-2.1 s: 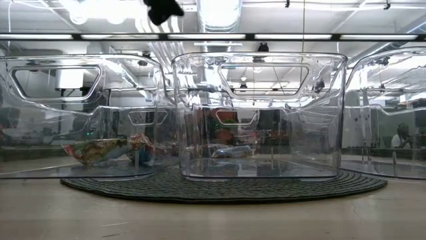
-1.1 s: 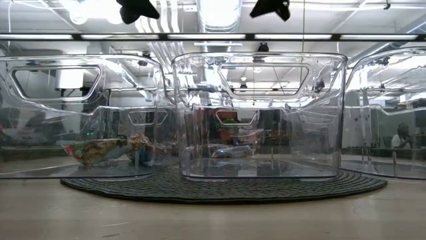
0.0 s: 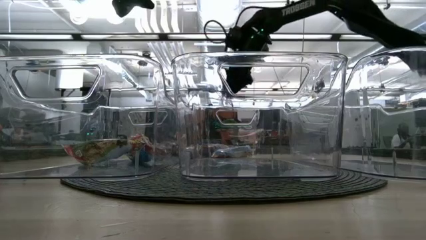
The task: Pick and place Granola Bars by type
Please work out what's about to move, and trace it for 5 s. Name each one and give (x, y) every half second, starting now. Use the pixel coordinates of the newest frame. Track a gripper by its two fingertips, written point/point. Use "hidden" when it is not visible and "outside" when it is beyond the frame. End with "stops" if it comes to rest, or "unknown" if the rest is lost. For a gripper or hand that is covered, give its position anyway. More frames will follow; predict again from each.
red and brown granola bar: (214, 147) (214, 147) (214, 147) (214, 147) (214, 147) (214, 147) (214, 147) (214, 145) (214, 134) (211, 105) (202, 62)
robot's left gripper: (154, 7)/(154, 7) (154, 7)/(154, 7) (154, 8)/(154, 8) (154, 8)/(154, 8) (154, 8)/(154, 8) (154, 8)/(154, 8) (154, 8)/(154, 8) (154, 8)/(154, 8) (154, 8)/(154, 8) (155, 8)/(155, 8) outside
robot's right gripper: (225, 95)/(229, 98) (225, 115)/(226, 117) (224, 129)/(225, 130) (221, 140)/(224, 141) (221, 147)/(225, 147) (220, 152)/(224, 152) (223, 152)/(224, 152) (224, 152)/(225, 152) (224, 137)/(224, 137) (219, 108)/(220, 108) (204, 63)/(204, 64)

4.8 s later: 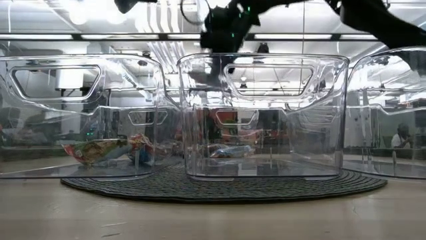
red and brown granola bar: (208, 79) (193, 37) (175, 23) (153, 34) (141, 48) (139, 55) (138, 75) (136, 89) (139, 102) (151, 137) (153, 141)
robot's right gripper: (209, 81)/(210, 82) (197, 34)/(197, 36) (176, 20)/(177, 22) (157, 36)/(158, 38) (146, 62)/(148, 64) (145, 61)/(146, 63) (143, 91)/(145, 93) (142, 93)/(143, 95) (140, 89)/(143, 94) (138, 86)/(144, 95) (141, 48)/(141, 50)

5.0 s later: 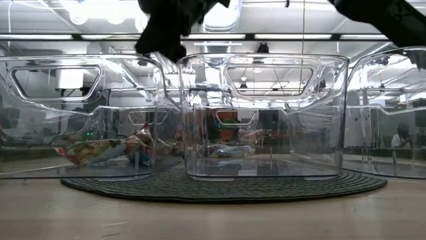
robot's left gripper: outside outside outside outside outside outside outside (162, 25)/(162, 25) (155, 62)/(155, 62) (155, 90)/(155, 90) (157, 104)/(157, 104)
robot's right gripper: (141, 48)/(141, 50) outside outside outside outside outside outside outside outside outside outside

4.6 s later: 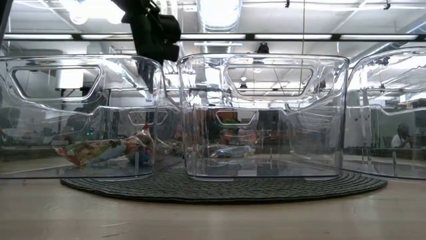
robot's left gripper: (157, 93)/(157, 93) (159, 106)/(159, 106) (166, 105)/(166, 105) (165, 124)/(165, 124) (165, 134)/(165, 133) (164, 133)/(164, 131) (164, 138)/(162, 136) (163, 153)/(161, 152) (166, 154)/(165, 154) (162, 152)/(161, 152) (167, 114)/(167, 114)

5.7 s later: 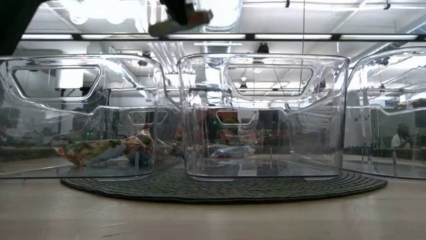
blue and red granola bar: (181, 23) (144, 14) (134, 66) (97, 153) stops
robot's left gripper: (183, 28)/(183, 26) (147, 21)/(146, 19) (133, 71)/(131, 67) (133, 78)/(127, 68) (160, 51)/(154, 44) (184, 38)/(183, 35) (192, 46)/(196, 41) (193, 44)/(199, 39) (194, 44)/(194, 44) (195, 69)/(195, 69) (193, 99)/(193, 99)

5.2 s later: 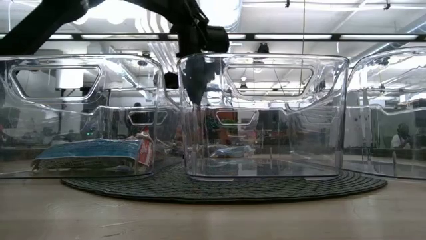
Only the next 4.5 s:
dark-wrapped granola bar: (194, 149) (194, 149) (194, 149) (194, 149) (194, 149) (194, 149) (189, 148) (185, 147) (188, 136) (189, 77)
robot's left gripper: (194, 109)/(194, 109) (189, 130)/(189, 130) (187, 138)/(187, 138) (196, 137)/(196, 137) (192, 135)/(200, 133) (184, 137)/(197, 136) (179, 154)/(193, 153) (182, 154)/(189, 154) (191, 137)/(194, 136) (198, 77)/(200, 76)

